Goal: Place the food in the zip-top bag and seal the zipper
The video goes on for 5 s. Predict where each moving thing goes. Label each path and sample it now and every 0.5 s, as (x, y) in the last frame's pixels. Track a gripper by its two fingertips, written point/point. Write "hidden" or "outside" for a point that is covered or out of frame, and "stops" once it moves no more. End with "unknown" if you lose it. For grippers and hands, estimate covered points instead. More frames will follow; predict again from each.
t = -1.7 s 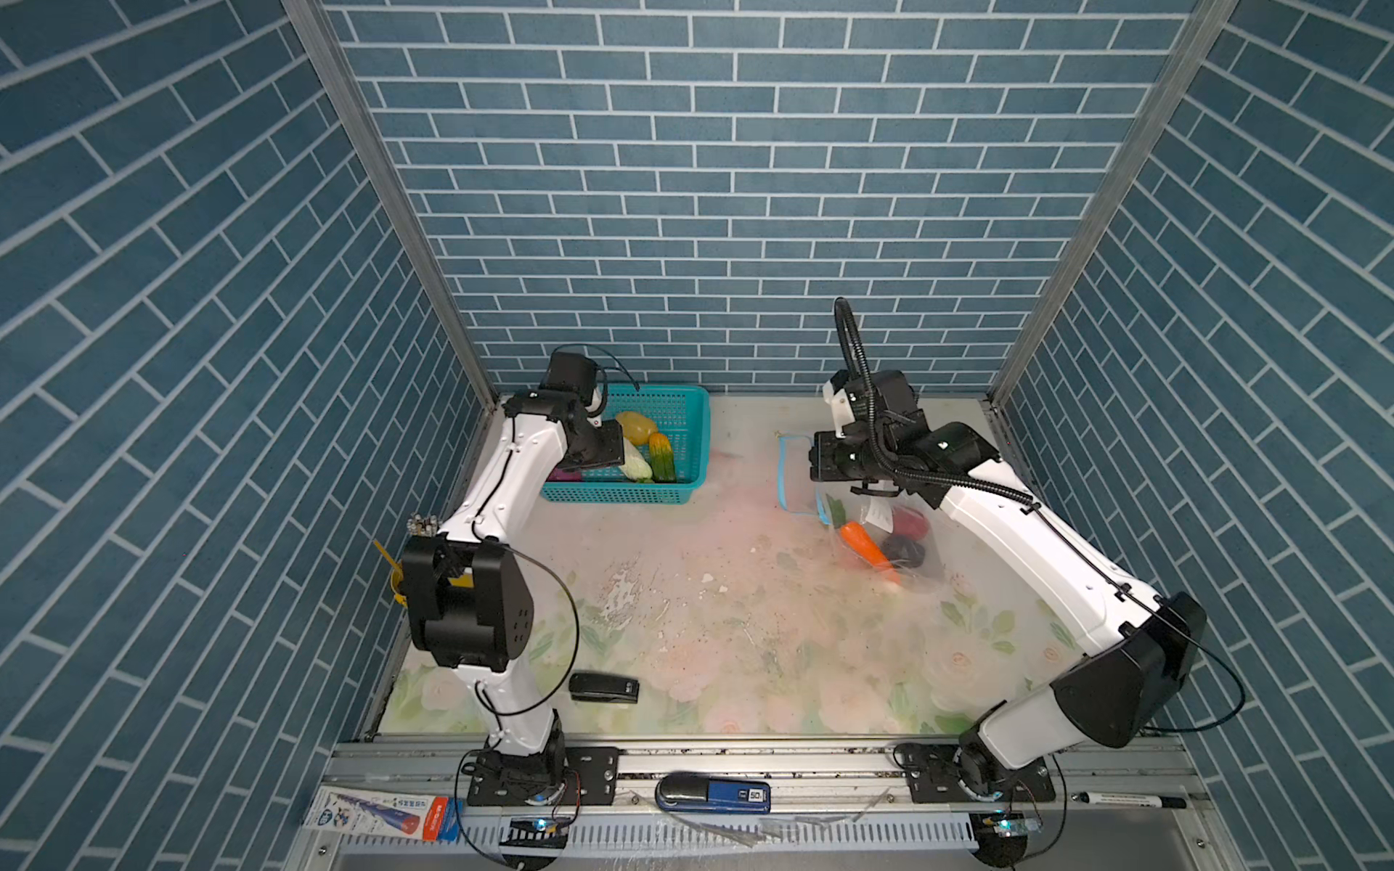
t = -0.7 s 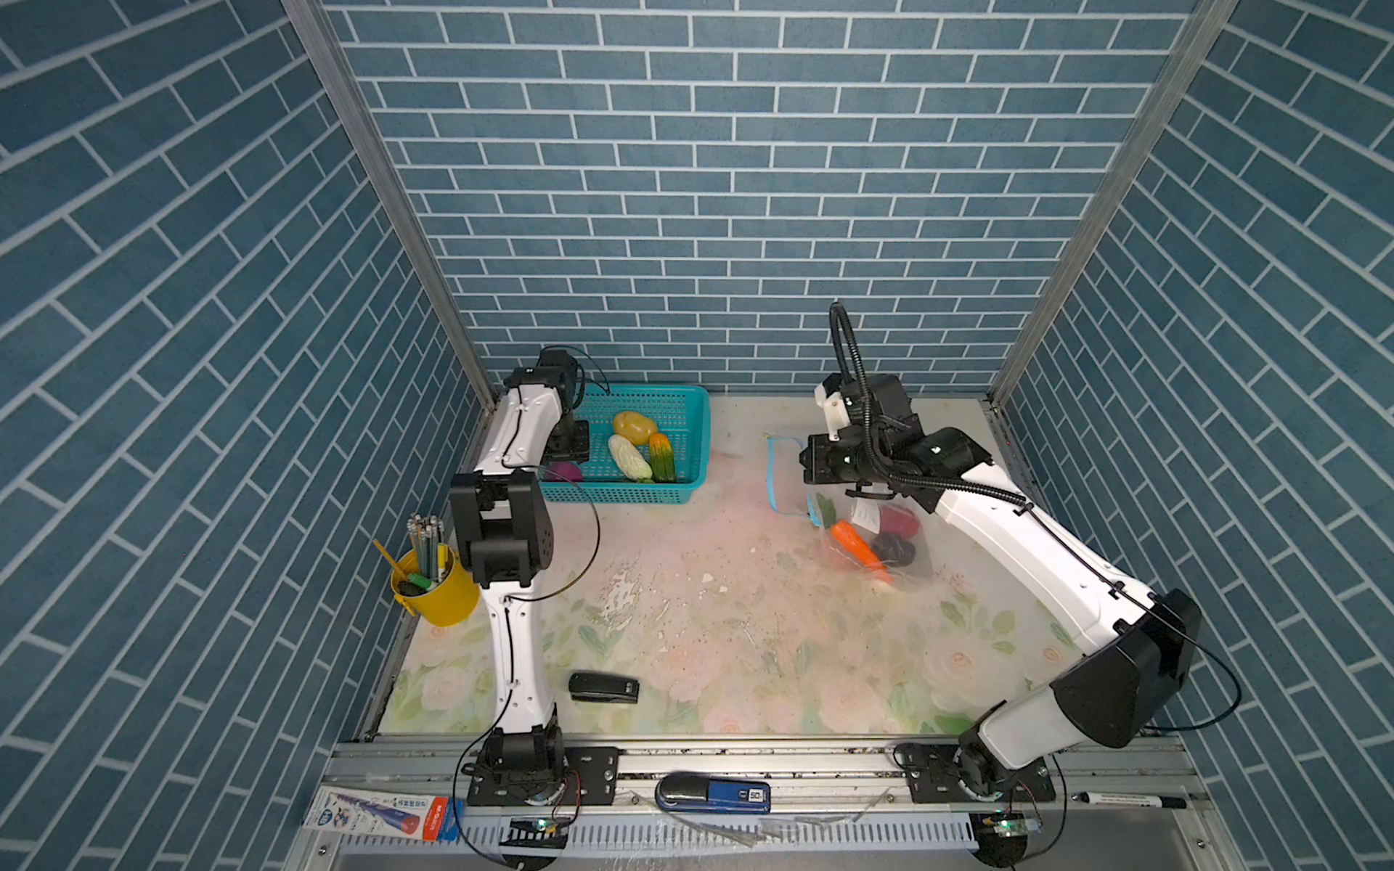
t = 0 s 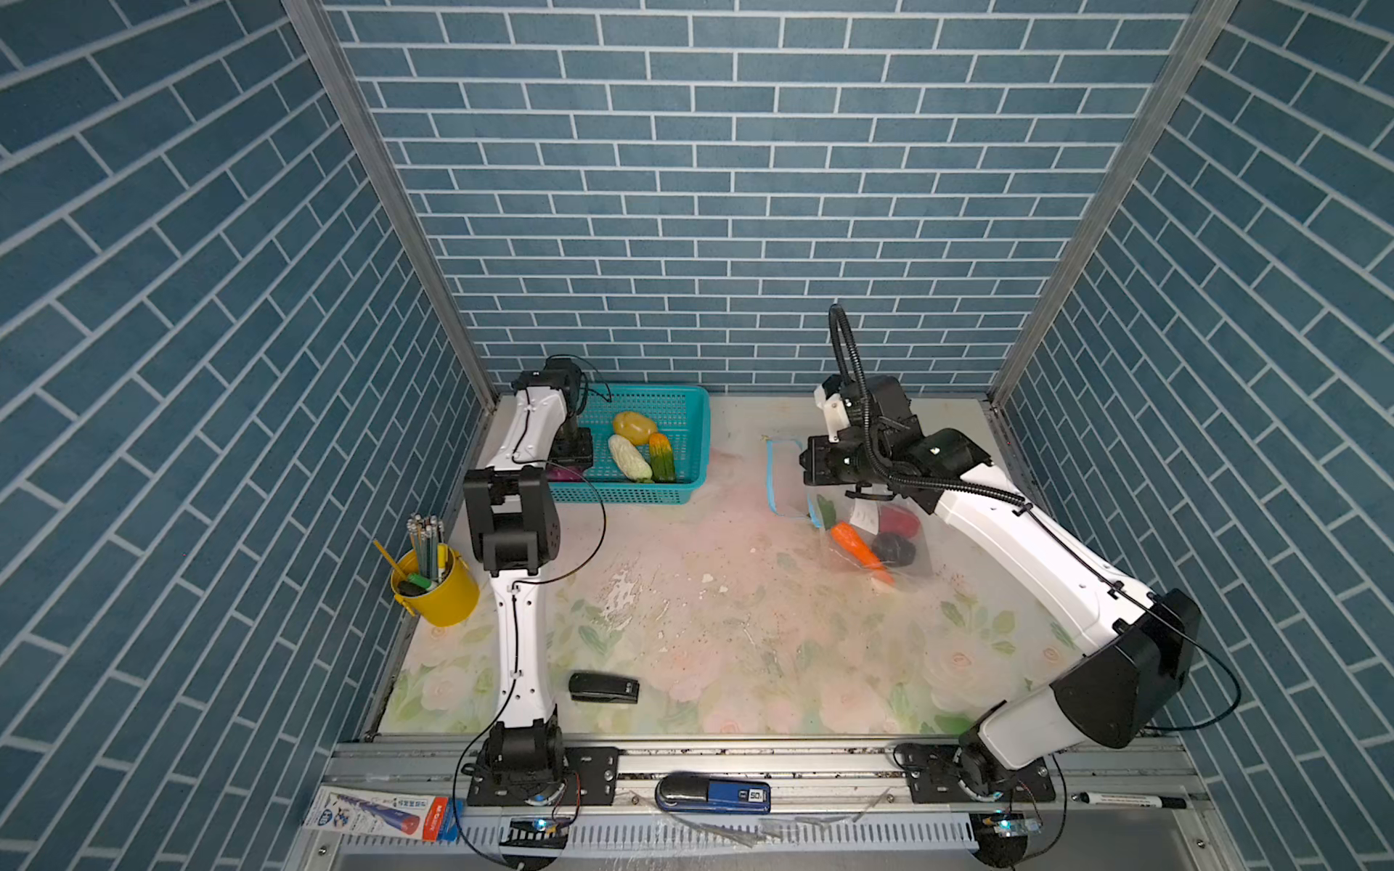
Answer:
purple onion: (566, 468) (573, 467) (579, 466) (582, 466) (582, 466) (580, 466) (579, 462) (577, 453) (584, 442) stops
robot's left gripper: (550, 472)/(582, 470) (555, 471)/(590, 468) (563, 472)/(599, 467) (564, 473)/(600, 467) (563, 478)/(603, 472) (565, 478)/(600, 473) (571, 476)/(600, 470) (573, 466)/(606, 458) (569, 452)/(605, 443) stops

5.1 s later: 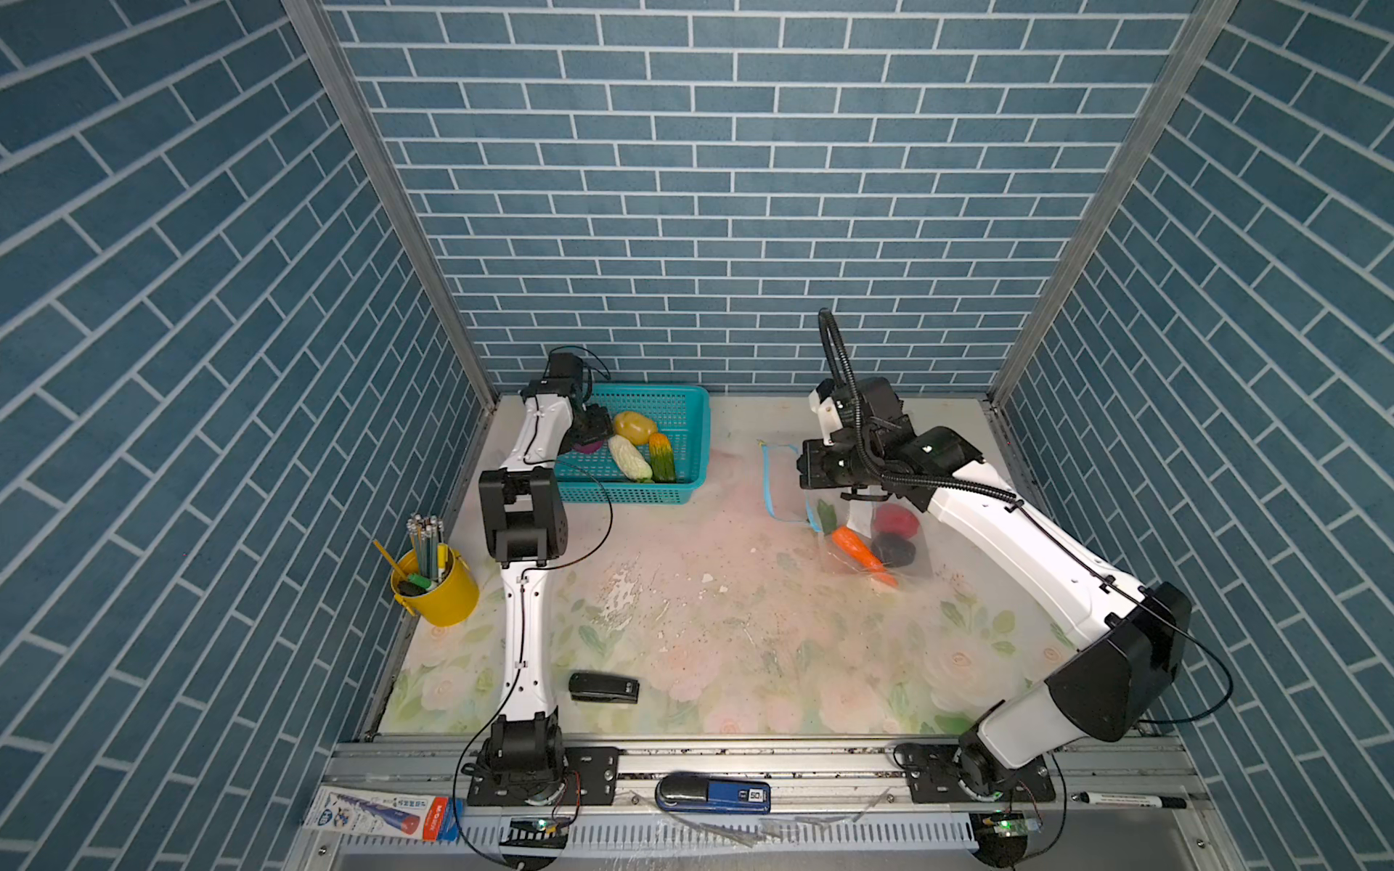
purple onion: (588, 435) (588, 435) (590, 435) (589, 435) (592, 436) (621, 443) (679, 454) (729, 459) (752, 461) (764, 468) (767, 475)
robot's left gripper: (572, 446)/(606, 434) (569, 441)/(605, 428) (571, 435)/(604, 423) (572, 441)/(605, 429) (569, 427)/(603, 414) (597, 439)/(632, 426) (666, 453)/(699, 443) (715, 452)/(745, 449) (742, 453)/(770, 456) (753, 461)/(780, 465) (757, 467)/(784, 471)

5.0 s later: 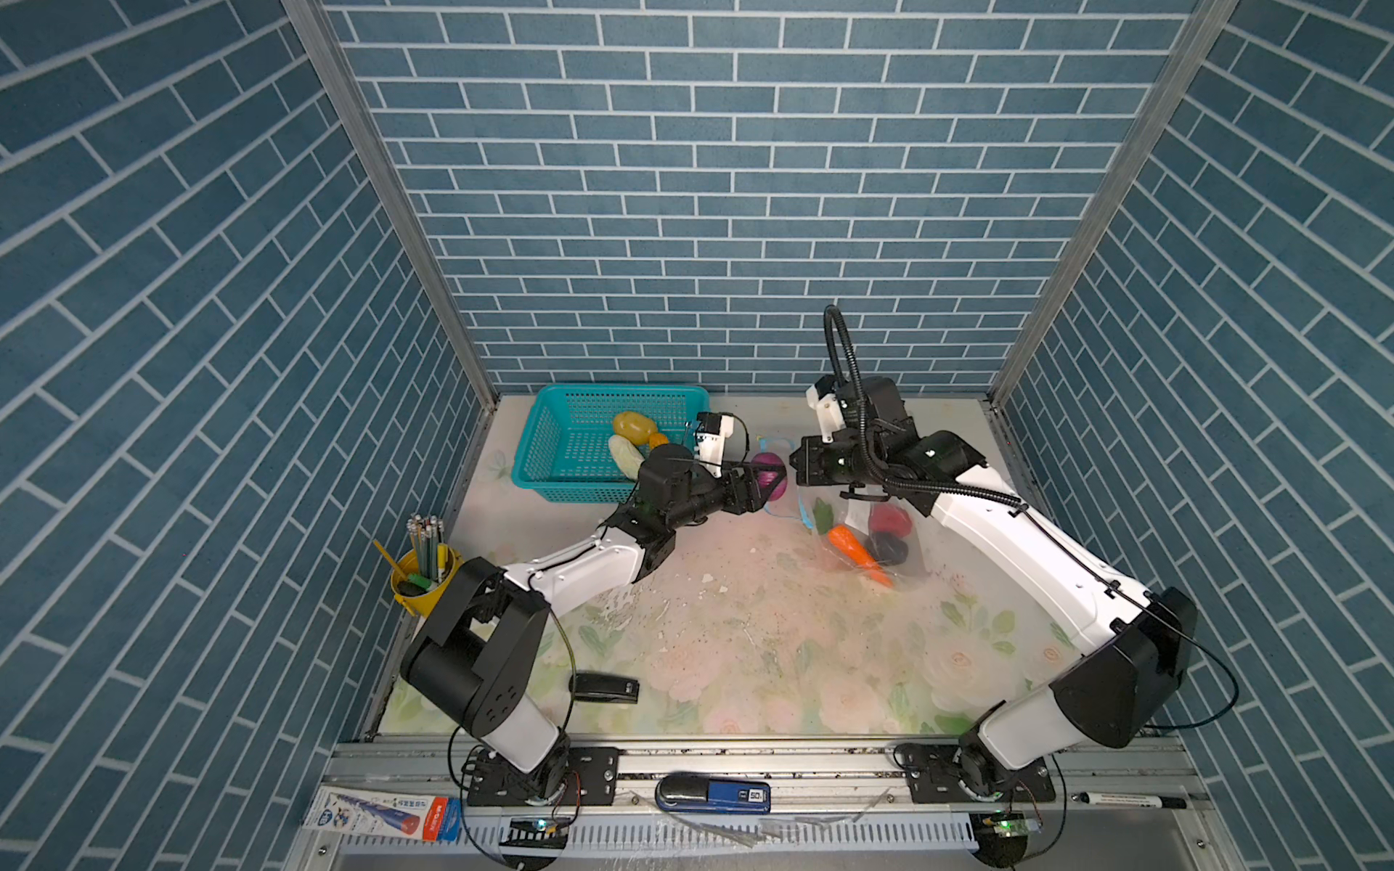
purple onion: (767, 475) (771, 483) (769, 493) (772, 499) (774, 499) (786, 503) (841, 514) stops
robot's left gripper: (757, 467)/(784, 471) (760, 476)/(789, 482) (757, 486)/(787, 494) (757, 490)/(788, 499) (756, 490)/(789, 500) (753, 489)/(790, 500) (753, 489)/(790, 500) (731, 476)/(771, 489) (640, 449)/(673, 444) (602, 455)/(632, 444) (601, 450)/(626, 436)

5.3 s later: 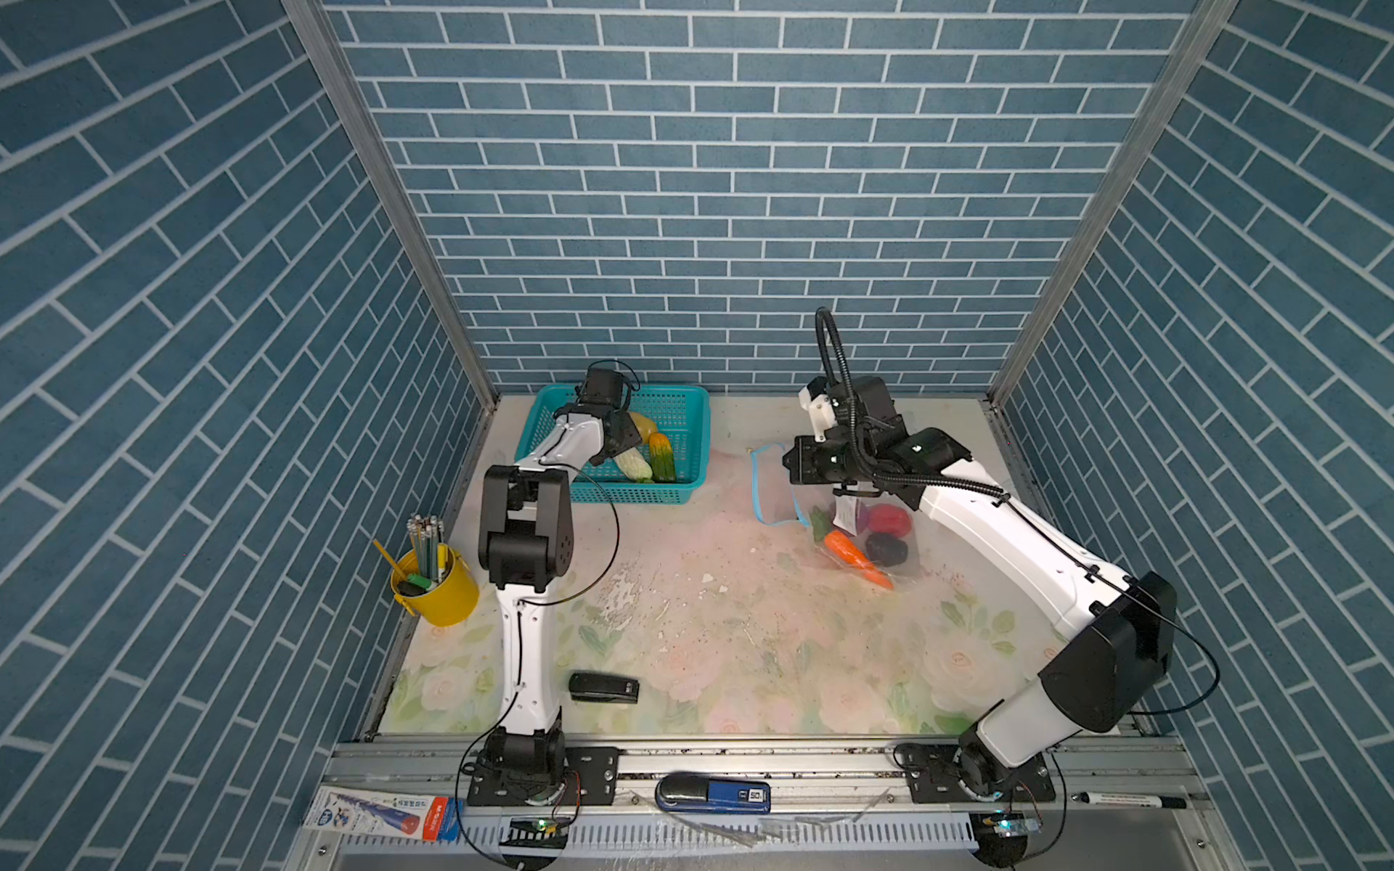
white radish with green leaves: (632, 459) (632, 461) (632, 462) (632, 457) (633, 450) (646, 446) (677, 451) (703, 452) (717, 446) (728, 441) (738, 434)
robot's left gripper: (603, 450)/(629, 437) (606, 459)/(631, 446) (609, 454)/(629, 443) (608, 445)/(627, 436) (607, 434)/(624, 424) (614, 421)/(631, 409) (654, 428)/(670, 416) (676, 427)/(690, 415) (685, 418)/(700, 406) (695, 413)/(711, 403) (712, 409)/(731, 404)

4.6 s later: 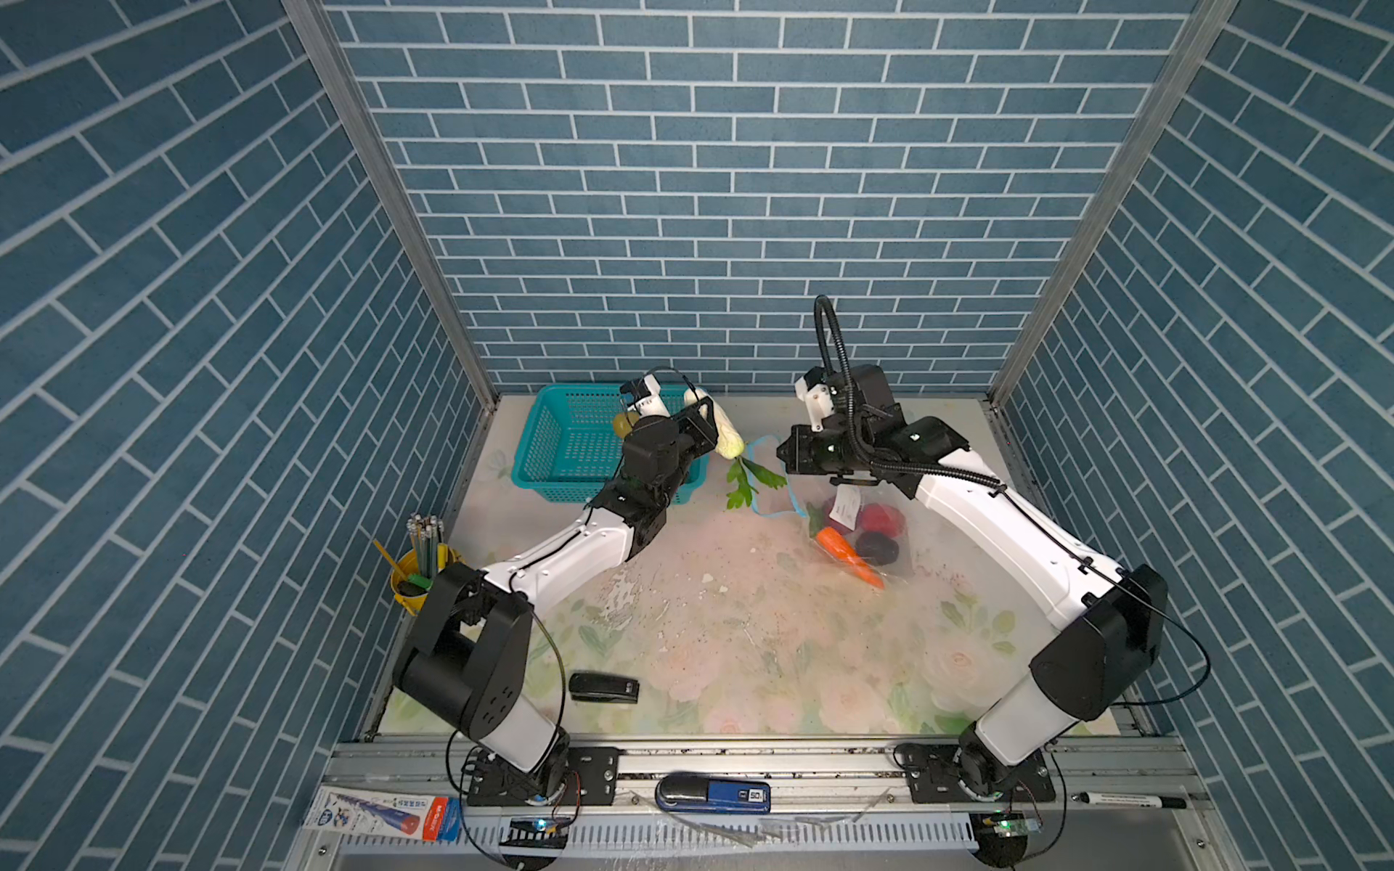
white radish with green leaves: (730, 440) (739, 434) (752, 433) (756, 444) (762, 455) (761, 457) (759, 458) (758, 462) (764, 470) (774, 480) (788, 494)
robot's left gripper: (694, 410)/(710, 401) (710, 407)/(730, 402) (719, 406)/(739, 401) (726, 415)/(747, 413) (737, 427)/(758, 427) (734, 431)/(755, 431) stops

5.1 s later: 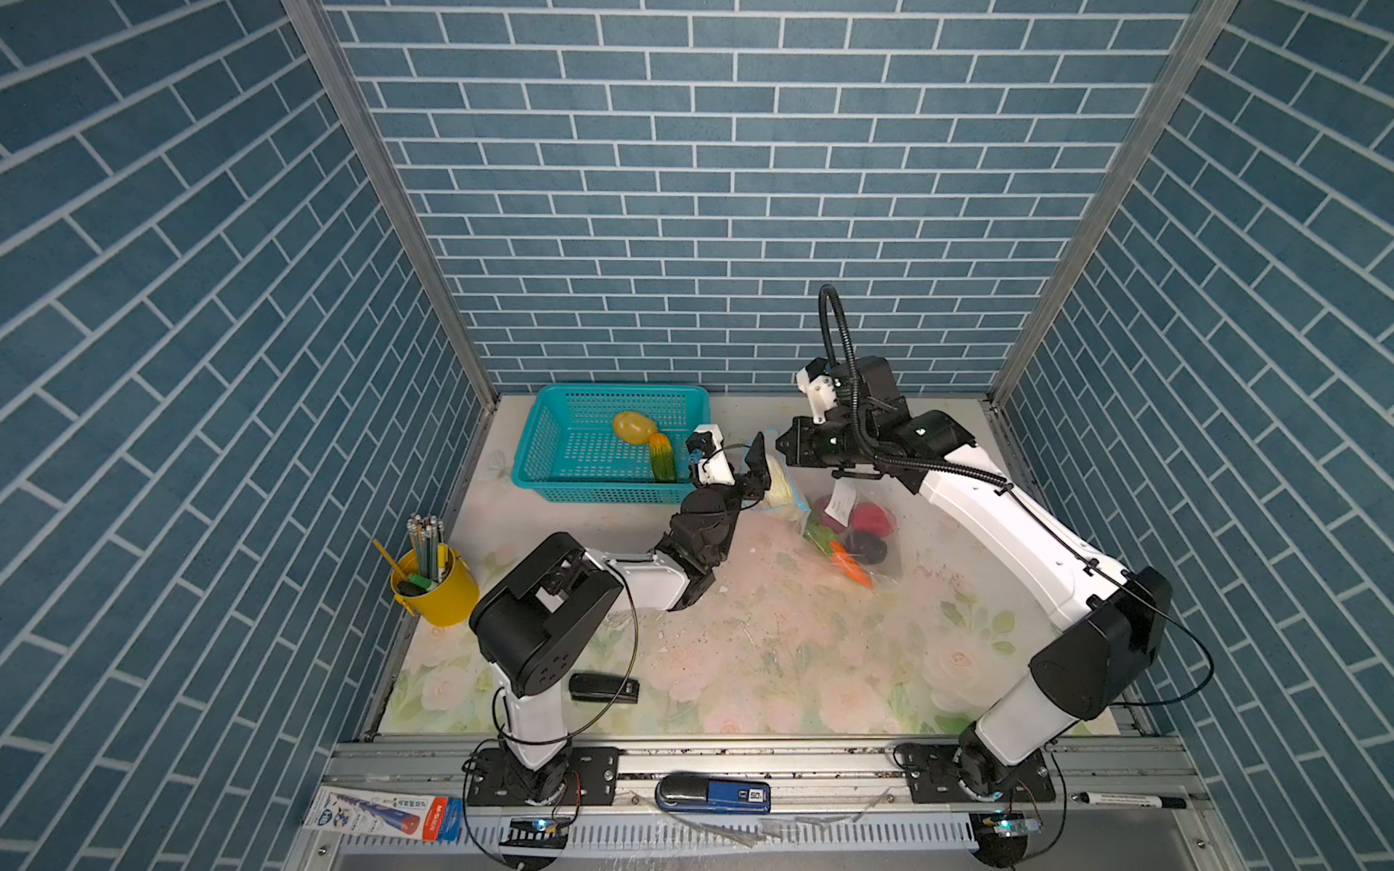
robot's left gripper: (725, 436)/(762, 435) (713, 431)/(753, 432) (686, 430)/(743, 437) (638, 437)/(697, 439) (610, 438)/(661, 418) (607, 443)/(644, 416) stops

